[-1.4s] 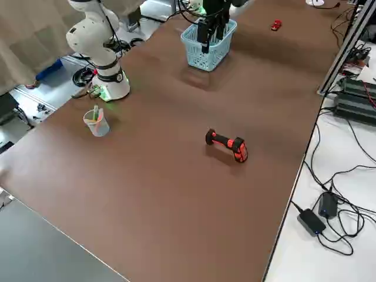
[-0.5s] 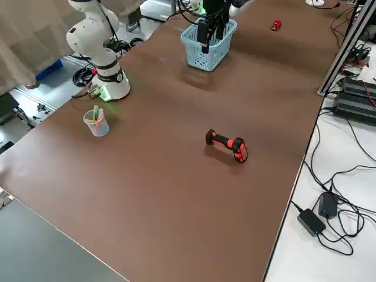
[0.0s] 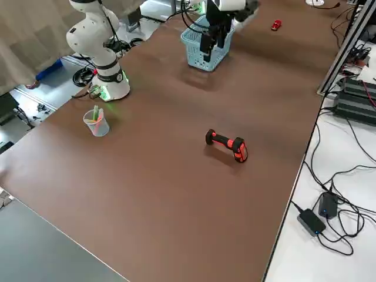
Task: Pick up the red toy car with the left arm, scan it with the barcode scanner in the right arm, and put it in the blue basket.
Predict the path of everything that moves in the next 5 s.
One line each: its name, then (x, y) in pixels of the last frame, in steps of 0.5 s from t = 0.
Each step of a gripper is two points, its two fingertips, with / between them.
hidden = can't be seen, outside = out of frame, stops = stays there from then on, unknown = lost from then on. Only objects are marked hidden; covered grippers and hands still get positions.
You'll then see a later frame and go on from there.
red toy car: (276, 25) (276, 25) (276, 25) (276, 25) (276, 25) (276, 25) (277, 24) (280, 19) (279, 14) (274, 19) hidden
red and black barcode scanner: (228, 145) (228, 145) (228, 145) (228, 145) (228, 145) (228, 145) (228, 145) (227, 145) (226, 143) (231, 116) (236, 91)
left gripper: (207, 61)/(221, 47) (213, 88)/(225, 75) (219, 116)/(229, 104) (223, 138)/(232, 127) (223, 143)/(231, 133) (223, 147)/(230, 138) (223, 149)/(229, 141) (223, 148)/(227, 142) (220, 147)/(225, 140) (227, 121)/(231, 114) (232, 98)/(236, 91)
right gripper: outside outside outside (274, 4)/(285, 9) (273, 11)/(284, 15) (272, 18)/(282, 21) (273, 21)/(282, 23) (277, 16)/(284, 18) (276, 11)/(284, 13) (271, 15)/(279, 18) (266, 20)/(273, 23)

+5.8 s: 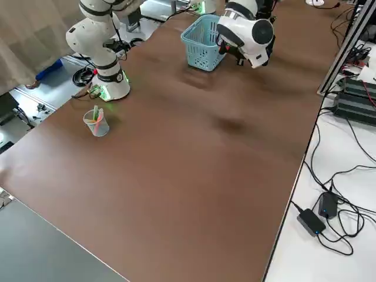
red and black barcode scanner: (241, 53) (239, 43) (238, 38) (236, 43) (235, 53) (236, 73) (237, 94) (235, 110) (230, 123) (226, 137) (225, 139)
left gripper: (240, 65)/(243, 56) (240, 53)/(243, 45) (239, 48)/(243, 41) (237, 53)/(241, 45) (236, 63)/(239, 55) (234, 81)/(238, 73) (233, 100)/(237, 91) (229, 115)/(234, 107) (224, 128)/(228, 121) (219, 142)/(223, 135) (218, 145)/(224, 136)
right gripper: (258, 29)/(265, 32) (256, 30)/(263, 33) (254, 31)/(261, 34) (252, 32)/(259, 35) (247, 32)/(254, 34) (237, 29)/(244, 31) (227, 26)/(234, 29) (220, 29)/(227, 32) (214, 36)/(221, 38) (207, 43)/(214, 45) (206, 44)/(214, 47)

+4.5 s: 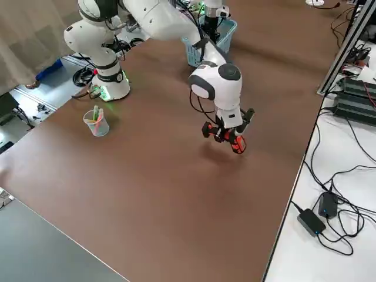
left gripper: (219, 142)/(223, 135) (218, 145)/(224, 136) (218, 147)/(225, 138) (224, 137)/(235, 125) (226, 108)/(239, 94) (221, 72)/(235, 58) (216, 52)/(232, 38) (212, 45)/(228, 30) (207, 46)/(222, 32) (202, 47)/(217, 33) (199, 46)/(214, 31)
right gripper: (207, 43)/(214, 45) (206, 44)/(214, 47) (205, 46)/(214, 49) (203, 42)/(214, 45) (203, 38)/(214, 42) (203, 37)/(214, 41) (203, 34)/(214, 38) (203, 28)/(214, 32) (204, 20)/(215, 24) (205, 12)/(216, 16) outside

